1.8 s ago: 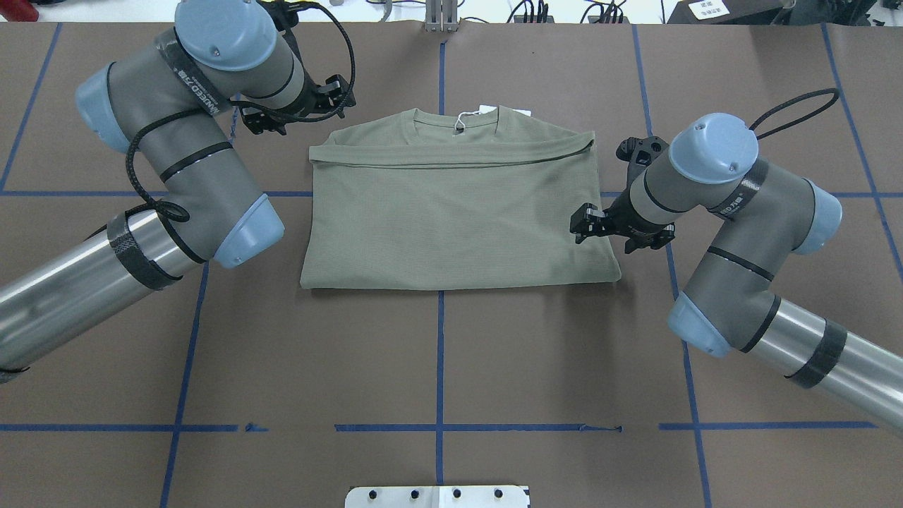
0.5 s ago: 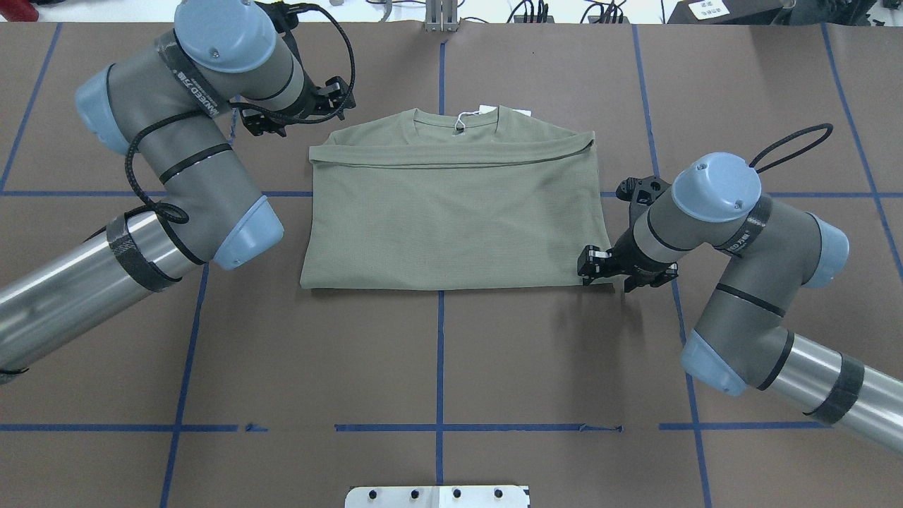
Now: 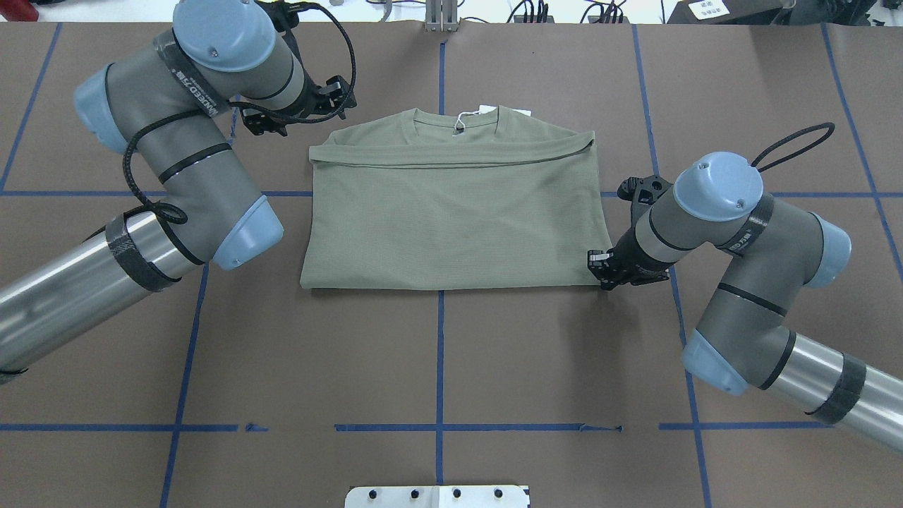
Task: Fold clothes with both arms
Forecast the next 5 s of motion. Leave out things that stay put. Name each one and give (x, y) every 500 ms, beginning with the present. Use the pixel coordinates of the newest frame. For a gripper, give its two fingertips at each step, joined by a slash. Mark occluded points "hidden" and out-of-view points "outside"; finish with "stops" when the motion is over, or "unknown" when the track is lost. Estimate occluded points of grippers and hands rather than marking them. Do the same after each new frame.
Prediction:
olive green T-shirt: (457, 205) (490, 237) (523, 270) (548, 308) (568, 349) (576, 364) (576, 364) (576, 364) (576, 364) (576, 364) (540, 338)
robot's left gripper: (287, 130)/(340, 115) (290, 128)/(343, 112) (292, 127)/(346, 110) (288, 130)/(344, 113) (310, 171)/(366, 156) (360, 286)/(414, 270) (386, 351)/(433, 326) (389, 334)/(430, 312) (394, 332)/(426, 315) (408, 316)/(409, 316) (379, 250)/(381, 249)
robot's right gripper: (604, 284)/(607, 285) (614, 291)/(615, 291) (656, 363)/(658, 363) outside outside (604, 411)/(661, 427) (617, 313)/(671, 337) (621, 300)/(674, 325) (624, 295)/(676, 320) (622, 288)/(675, 314) (620, 263)/(672, 290)

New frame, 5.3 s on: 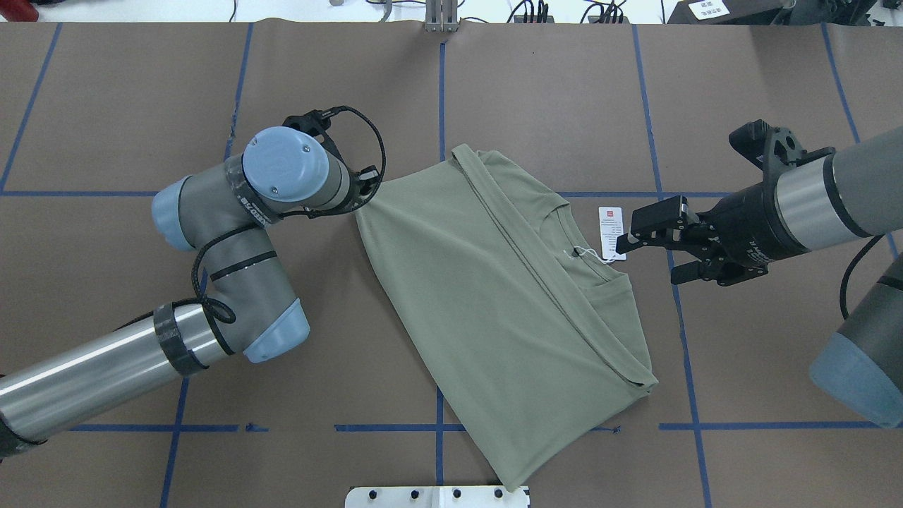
olive green T-shirt: (506, 308) (478, 265) (472, 250) stops
robot's left gripper: (356, 195)/(357, 195) (370, 127)/(371, 127) (396, 100)/(397, 99) (382, 94)/(407, 88) (347, 90)/(393, 84) (305, 108)/(356, 106) (288, 118)/(346, 117) (291, 127)/(349, 126) (295, 134)/(353, 133) stops
robot's right gripper: (617, 248)/(668, 275) (614, 239)/(665, 267) (612, 244)/(662, 271) (610, 248)/(660, 272) (578, 256)/(631, 270) (520, 279)/(577, 278) (500, 308)/(552, 297) (509, 330)/(559, 317) (519, 335)/(569, 321) stops

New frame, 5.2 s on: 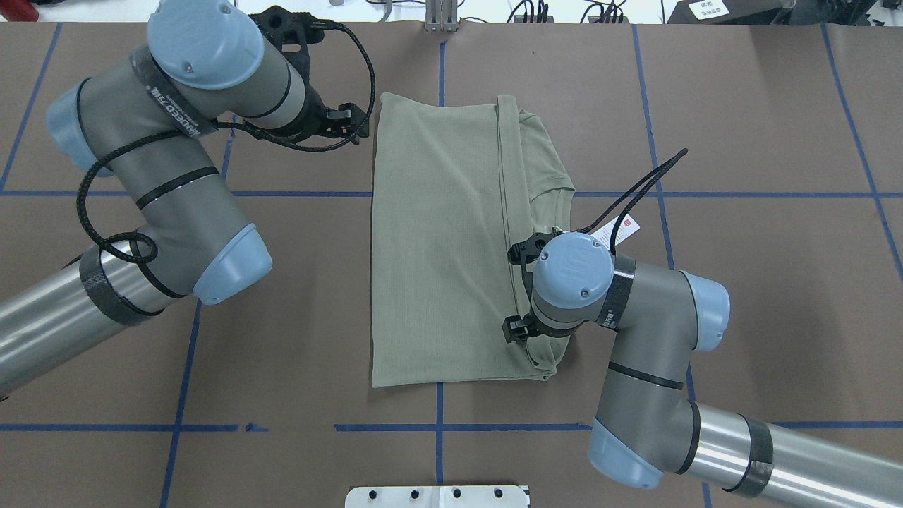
robot's left gripper: (298, 140)/(355, 139) (299, 141)/(357, 140) (305, 149)/(362, 147) (312, 155)/(369, 153) stops
robot's right gripper: (527, 334)/(577, 319) (535, 332)/(585, 318) (548, 331)/(599, 317) (574, 333)/(626, 319) (562, 317)/(613, 303) (524, 279)/(575, 262) (518, 260)/(566, 243) (522, 261)/(570, 244) (530, 256)/(577, 238) (554, 244)/(601, 225) (571, 224)/(618, 205)

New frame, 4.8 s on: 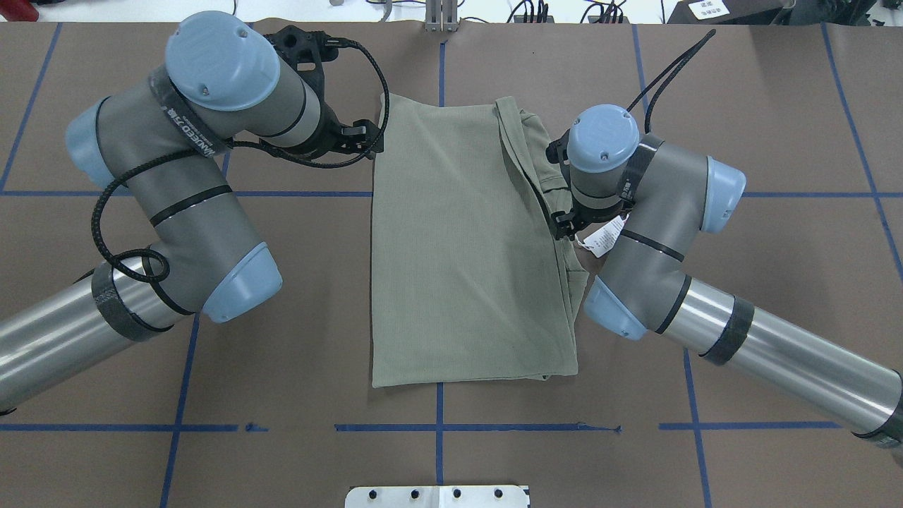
robot's right gripper: (571, 236)/(618, 216) (546, 202)/(593, 184) (513, 172)/(557, 155) (517, 161)/(560, 144) (534, 151)/(577, 133) (548, 142)/(591, 123) (531, 127)/(575, 108) (507, 120)/(549, 101) (518, 125)/(559, 106) (536, 115)/(578, 97) (534, 108)/(578, 90)

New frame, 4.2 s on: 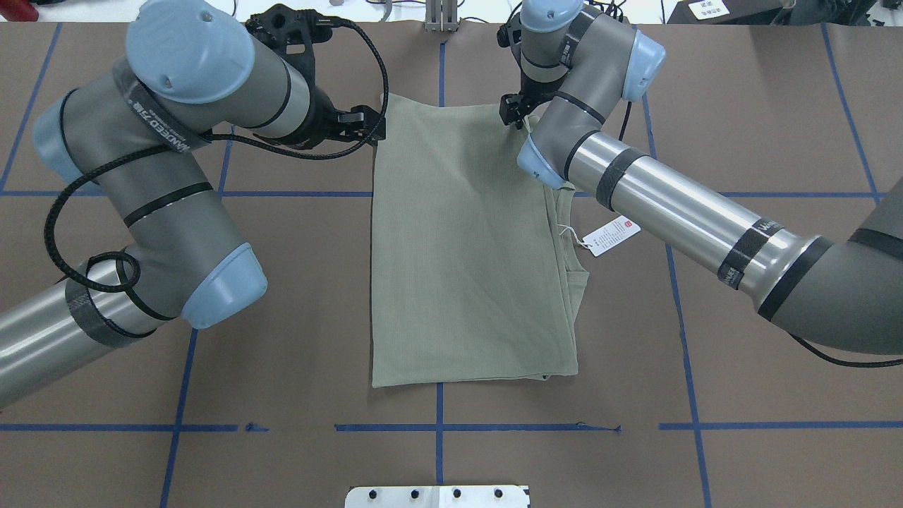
robot's left gripper: (314, 141)/(373, 139) (313, 142)/(372, 140) (317, 192)/(376, 183) (346, 300)/(400, 282) (360, 376)/(413, 355) (362, 389)/(410, 369) (362, 382)/(405, 364) (373, 378)/(403, 365) (378, 375)/(398, 367) (395, 370)/(397, 370) (407, 370)/(409, 369)
robot's right gripper: (525, 121)/(567, 103) (538, 111)/(580, 93) (537, 115)/(584, 99) (574, 176)/(627, 169) (589, 230)/(644, 228) (587, 239)/(643, 239) (585, 244)/(640, 244) (585, 245)/(641, 245) (586, 246)/(642, 246) (583, 254)/(639, 255) (548, 297)/(604, 306)

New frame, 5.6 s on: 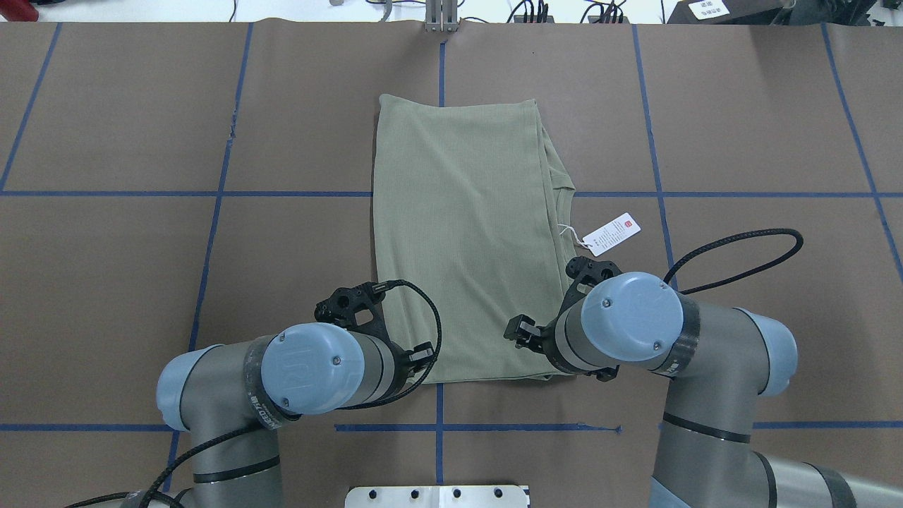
olive green T-shirt: (473, 244) (473, 244) (473, 244) (473, 244) (473, 244) (471, 250) (468, 259) (465, 267) (451, 326) (450, 320) (454, 288)
robot's left gripper: (409, 369)/(410, 368) (409, 369)/(410, 369) (409, 369)/(410, 369) (409, 369)/(410, 369) (407, 368)/(409, 368) (408, 367)/(409, 366) (407, 367)/(408, 366) (385, 383)/(387, 383) (359, 452)/(361, 451) (354, 412)/(355, 412) (351, 317)/(353, 317)
robot's right gripper: (522, 343)/(575, 366) (530, 356)/(578, 387) (532, 358)/(580, 389) (531, 357)/(578, 388) (533, 359)/(566, 381) (544, 368)/(548, 370) (534, 365)/(536, 366) (534, 376)/(536, 377) (529, 447)/(531, 448) (528, 422)/(530, 423) (525, 326)/(527, 327)

